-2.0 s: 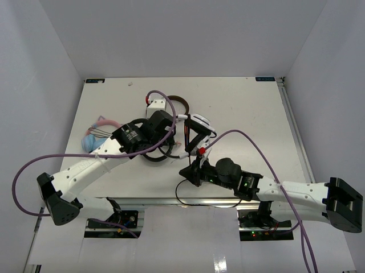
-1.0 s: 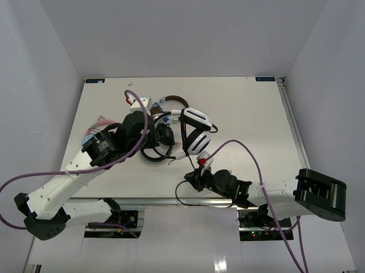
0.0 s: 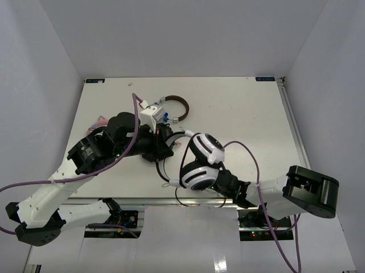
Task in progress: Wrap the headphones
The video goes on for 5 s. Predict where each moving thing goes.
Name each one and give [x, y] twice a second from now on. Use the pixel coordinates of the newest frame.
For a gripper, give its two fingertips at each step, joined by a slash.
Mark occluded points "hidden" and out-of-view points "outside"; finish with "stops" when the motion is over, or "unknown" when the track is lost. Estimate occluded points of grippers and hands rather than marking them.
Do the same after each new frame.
white and black headphones: [192, 160] [185, 180] [182, 170] [183, 167] [185, 166] [187, 170] [188, 171] [185, 168] [186, 164] [186, 158] [185, 153]
robot's left gripper: [173, 153]/[173, 153] [172, 168]/[172, 168] [157, 152]/[158, 153] [157, 150]/[157, 150] [160, 151]/[160, 151] [163, 153]/[163, 153] [171, 159]/[171, 160] [162, 157]/[162, 157] [160, 154]/[161, 154] [161, 150]/[161, 150] [161, 149]/[161, 149]
robot's right gripper: [189, 174]/[189, 174] [199, 129]/[199, 129] [206, 141]/[206, 141] [211, 142]/[211, 142] [220, 140]/[220, 140] [223, 139]/[223, 139] [224, 135]/[224, 135] [215, 133]/[215, 133] [204, 146]/[204, 146] [190, 161]/[190, 161] [185, 175]/[185, 175]

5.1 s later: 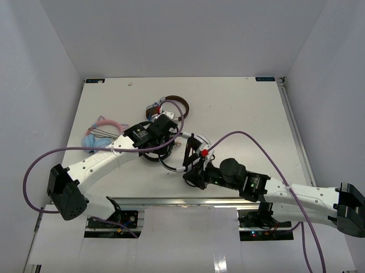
white and black headphones: [185, 152] [186, 143] [185, 140] [184, 137] [184, 136] [184, 140] [186, 154] [186, 172] [188, 175] [186, 171] [184, 166]
robot's left gripper: [161, 149]/[161, 149] [161, 143]/[162, 143] [160, 140]/[160, 140] [159, 138]/[159, 138] [160, 138]/[160, 138] [162, 140]/[162, 140] [165, 152]/[165, 152] [170, 165]/[170, 166] [172, 168]/[172, 168] [163, 154]/[163, 155] [160, 146]/[161, 146]
robot's right gripper: [183, 176]/[183, 176] [181, 186]/[182, 185] [188, 187]/[189, 186] [185, 188]/[186, 187] [181, 177]/[181, 177] [176, 170]/[176, 170] [196, 158]/[196, 158] [209, 148]/[209, 148] [209, 145]/[209, 144] [206, 148]/[206, 148] [203, 151]/[203, 151]

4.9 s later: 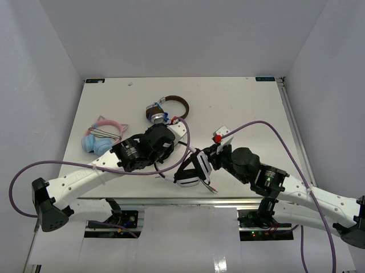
white and black headphones: [185, 166] [182, 166] [182, 164] [182, 163] [182, 160] [183, 156] [182, 152] [180, 149] [179, 146] [180, 142] [181, 138]
robot's left gripper: [162, 147]/[162, 148] [158, 143]/[159, 143] [156, 141]/[156, 141] [156, 141]/[156, 141] [157, 140]/[157, 141] [155, 140]/[156, 140] [154, 140]/[154, 140] [151, 141]/[151, 141] [148, 140]/[148, 141] [146, 138]/[146, 138] [147, 135]/[148, 135]
robot's right gripper: [203, 150]/[203, 150] [199, 151]/[199, 151] [191, 150]/[191, 150] [190, 154]/[190, 154] [188, 162]/[188, 161] [185, 165]/[186, 163] [182, 164]/[183, 162] [177, 165]/[179, 162] [171, 168]/[174, 164] [167, 173]/[171, 167] [168, 177]/[172, 171]

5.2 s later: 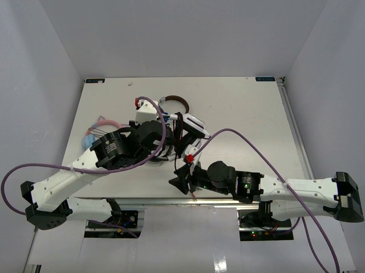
white and black headphones: [181, 137] [179, 135] [178, 135] [177, 135] [176, 138] [177, 152] [188, 177] [186, 172] [186, 171] [188, 170] [190, 167]
robot's left gripper: [147, 134]/[148, 134] [148, 133]/[148, 133] [150, 134]/[150, 134] [149, 134]/[150, 134] [148, 134]/[149, 134] [153, 145]/[153, 145] [169, 161]/[169, 161] [166, 148]/[166, 148] [167, 141]/[167, 142] [166, 146]/[166, 146] [162, 148]/[162, 148]
robot's right gripper: [169, 180]/[174, 172] [173, 179]/[178, 170] [171, 181]/[176, 172] [169, 181]/[173, 174] [172, 178]/[172, 178] [188, 172]/[188, 172] [207, 152]/[207, 152] [211, 159]/[211, 159] [204, 162]/[204, 162] [201, 164]/[201, 164] [194, 158]/[194, 158]

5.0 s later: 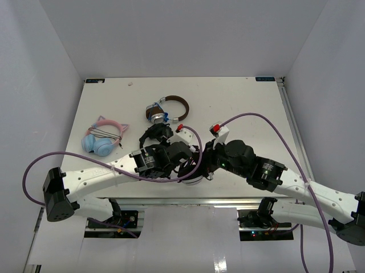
white and black headphones: [190, 167] [189, 163] [185, 157] [185, 155] [191, 155] [206, 156] [212, 150] [218, 143] [222, 139] stops
robot's left gripper: [161, 148]/[162, 148] [157, 150]/[157, 150] [156, 148]/[157, 148] [155, 146]/[155, 146] [171, 148]/[171, 148] [187, 152]/[187, 152] [192, 148]/[192, 148] [201, 140]/[201, 140] [205, 133]/[216, 137] [201, 132]/[215, 136] [199, 129]/[213, 133]
robot's right gripper: [194, 158]/[194, 158] [194, 157]/[195, 157] [195, 157]/[196, 157] [190, 157]/[191, 157] [202, 154]/[202, 154] [214, 152]/[215, 152] [218, 142]/[218, 142] [223, 135]/[223, 135] [225, 131]/[227, 131] [221, 129]/[226, 129] [223, 125]/[229, 125]

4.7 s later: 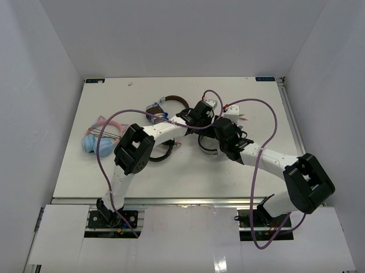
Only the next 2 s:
robot's left gripper: [201, 131]/[215, 135] [198, 127]/[212, 132] [185, 125]/[202, 132] [149, 144]/[165, 151] [145, 152]/[162, 158]
robot's right gripper: [221, 128]/[226, 128] [224, 123]/[231, 124] [217, 131]/[235, 130] [222, 154]/[239, 152] [224, 155]/[241, 153]

